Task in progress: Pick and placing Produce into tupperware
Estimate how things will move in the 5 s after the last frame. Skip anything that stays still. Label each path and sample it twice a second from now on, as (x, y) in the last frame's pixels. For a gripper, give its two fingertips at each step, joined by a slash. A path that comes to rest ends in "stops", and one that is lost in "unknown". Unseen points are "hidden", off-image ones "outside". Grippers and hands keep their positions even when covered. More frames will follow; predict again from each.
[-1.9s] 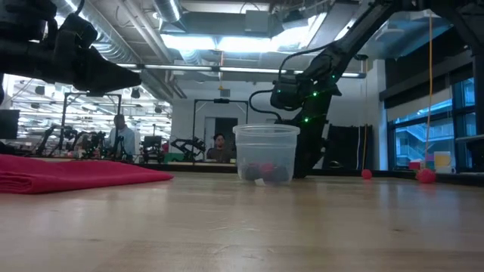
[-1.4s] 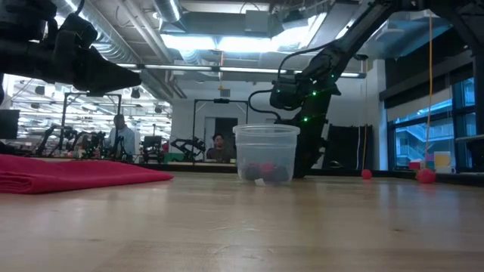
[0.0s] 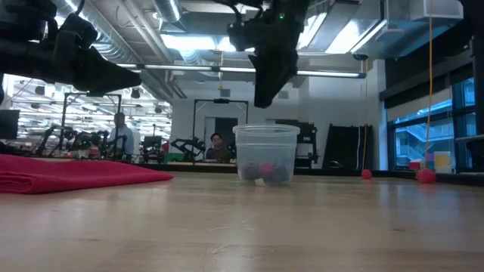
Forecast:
dark blackberry: (262, 102) (265, 131) (271, 140) (273, 160) stops
robot's right gripper: (259, 108)/(262, 109) (262, 135)/(265, 135) (266, 146)/(270, 145) (265, 133)/(269, 132) (265, 88)/(270, 86) (278, 116)/(291, 116) (275, 137)/(291, 137) (273, 164)/(288, 163) (275, 179)/(288, 178) (277, 177)/(286, 177) (282, 177)/(285, 177)

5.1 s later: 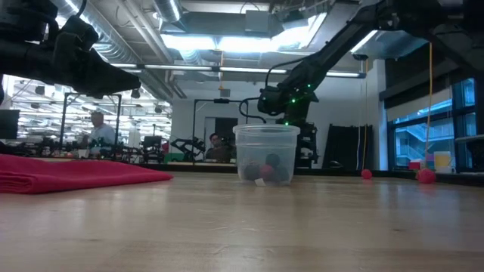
dark purple berry: hidden (279, 117) (271, 124) (263, 130) (262, 134) (264, 136) (262, 136) (258, 145) (252, 162) stops
robot's right gripper: (282, 176)/(284, 176) (277, 122)/(278, 122) (249, 101)/(250, 102) (254, 125)/(255, 125) (259, 142)/(260, 142) (261, 144)/(262, 144) (260, 144)/(262, 144) (258, 144)/(263, 144) (281, 91)/(288, 93) (341, 91)/(349, 87) (352, 87)/(367, 81)

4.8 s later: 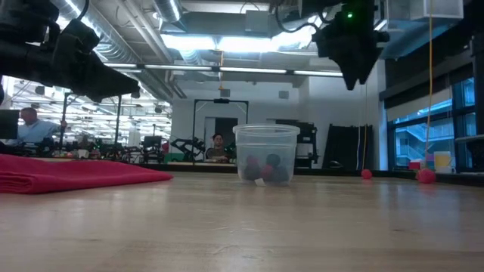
robot's left gripper: (139, 89)/(138, 85) (138, 92)/(137, 88) (138, 92)/(137, 88) (139, 91)/(137, 87) (139, 91)/(137, 87) (139, 91)/(137, 87) (139, 91)/(137, 87) (139, 91)/(137, 87) (139, 91)/(137, 87) (135, 93)/(139, 89) (108, 94)/(116, 93)
robot's right gripper: (351, 90)/(362, 85) (382, 98)/(400, 88) (391, 132)/(426, 128) (381, 123)/(417, 124) (407, 145)/(446, 154) (410, 163)/(450, 170) (416, 178)/(457, 184) stops

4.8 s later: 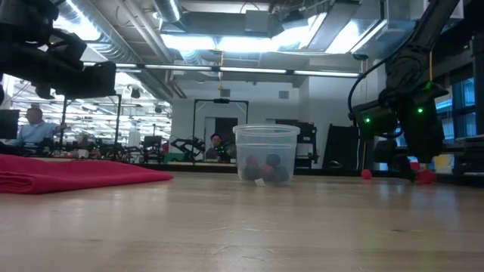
red strawberry: (425, 176) (425, 176) (425, 176) (424, 176) (423, 176) (421, 176) (420, 176) (415, 176) (410, 176) (372, 134) (309, 79)
robot's right gripper: (414, 181)/(456, 184) (414, 181)/(456, 184) (412, 181)/(454, 184) (406, 183)/(447, 185) (410, 183)/(440, 184) (414, 183)/(433, 184) (413, 184)/(434, 183) (406, 184)/(422, 184) (402, 184)/(416, 184) (390, 162)/(403, 159) (285, 54)/(292, 60)

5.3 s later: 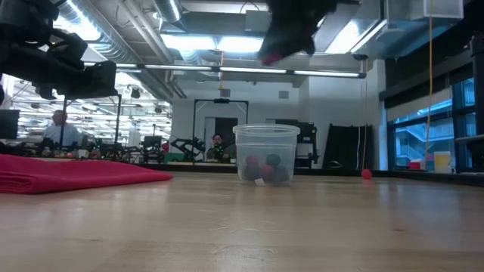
red strawberry: (270, 58) (262, 131) (262, 153) (264, 157) stops
robot's right gripper: (260, 56)/(264, 63) (257, 135)/(260, 135) (256, 141)/(261, 141) (255, 119)/(259, 122) (283, 59)/(288, 62) (320, 71)/(327, 73) (337, 123)/(345, 124) (342, 131)/(354, 132) (342, 142)/(362, 142) (351, 174)/(371, 171) (354, 179)/(370, 177)

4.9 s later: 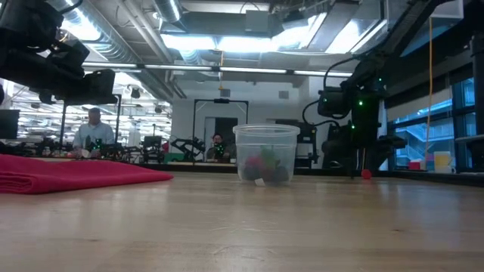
small red raspberry: (367, 175) (364, 175) (325, 138) (290, 124) (275, 140) (259, 156) (256, 161) stops
robot's left gripper: (109, 102)/(117, 101) (109, 102)/(117, 101) (109, 102)/(117, 101) (109, 102)/(117, 101) (110, 102)/(118, 101) (110, 102)/(118, 101) (110, 101)/(118, 101) (108, 101)/(116, 101) (123, 100)/(129, 98) (125, 82)/(129, 79) (123, 85)/(127, 81)
robot's right gripper: (353, 179)/(371, 176) (358, 180)/(364, 179) (323, 146)/(328, 147) (263, 81)/(266, 86) (260, 138)/(263, 140) (257, 144)/(262, 147) (274, 71)/(279, 81) (329, 61)/(330, 69) (363, 75)/(358, 85) (375, 81)/(366, 92) (375, 78)/(367, 90)

